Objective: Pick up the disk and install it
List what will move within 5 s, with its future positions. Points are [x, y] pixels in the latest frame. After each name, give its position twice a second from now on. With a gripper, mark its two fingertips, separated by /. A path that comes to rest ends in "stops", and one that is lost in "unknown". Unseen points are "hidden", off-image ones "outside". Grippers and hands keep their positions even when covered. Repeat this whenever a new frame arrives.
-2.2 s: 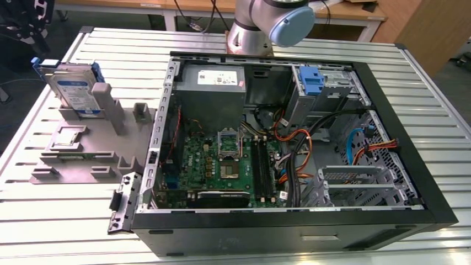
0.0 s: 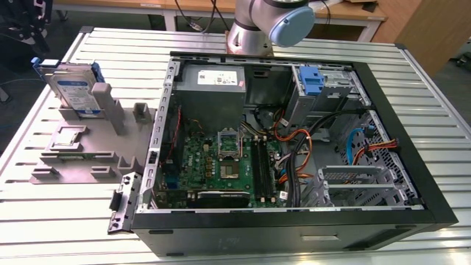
black robot gripper: [46, 53]/[49, 43] [43, 55]/[51, 43] [39, 59]/[53, 44] [35, 66]/[55, 45] [32, 69]/[56, 48] [32, 71]/[56, 49] [32, 71]/[57, 50] [35, 74]/[57, 53] [38, 77]/[59, 57] [41, 80]/[61, 59] [45, 82]/[62, 62]

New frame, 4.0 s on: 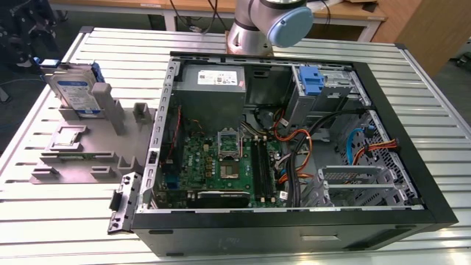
black robot gripper: [38, 77]/[59, 57] [41, 80]/[61, 59] [45, 82]/[62, 62] [49, 83]/[63, 64] [52, 84]/[64, 67] [53, 84]/[64, 68] stops

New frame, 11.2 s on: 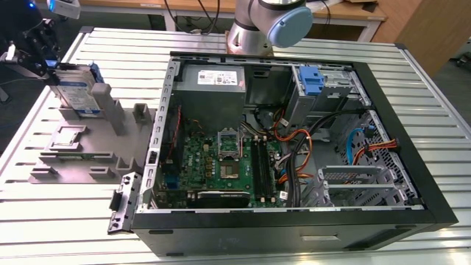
hard disk in blue caddy: [75, 89] [75, 89] [75, 88] [75, 88] [75, 87] [74, 86] [74, 84] [73, 83] [73, 81] [72, 79] [71, 77]
black robot gripper: [56, 84]/[60, 76] [56, 84]/[60, 75] [55, 83]/[60, 75] [55, 83]/[59, 74] [54, 82]/[58, 74] [54, 81]/[58, 73] [53, 79]/[57, 71] [52, 78]/[56, 70] [51, 76]/[55, 68] [49, 74]/[54, 66] [47, 72]/[52, 63]

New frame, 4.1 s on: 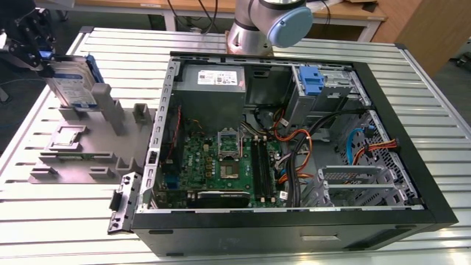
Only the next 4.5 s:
hard disk in blue caddy: [73, 81] [72, 79] [71, 76] [70, 74] [69, 72] [68, 69] stops
black robot gripper: [51, 76]/[55, 68] [49, 74]/[53, 65] [47, 71]/[52, 62] [45, 68]/[50, 60] [44, 66]/[48, 57] [42, 63]/[46, 54] [41, 61]/[46, 52] stops

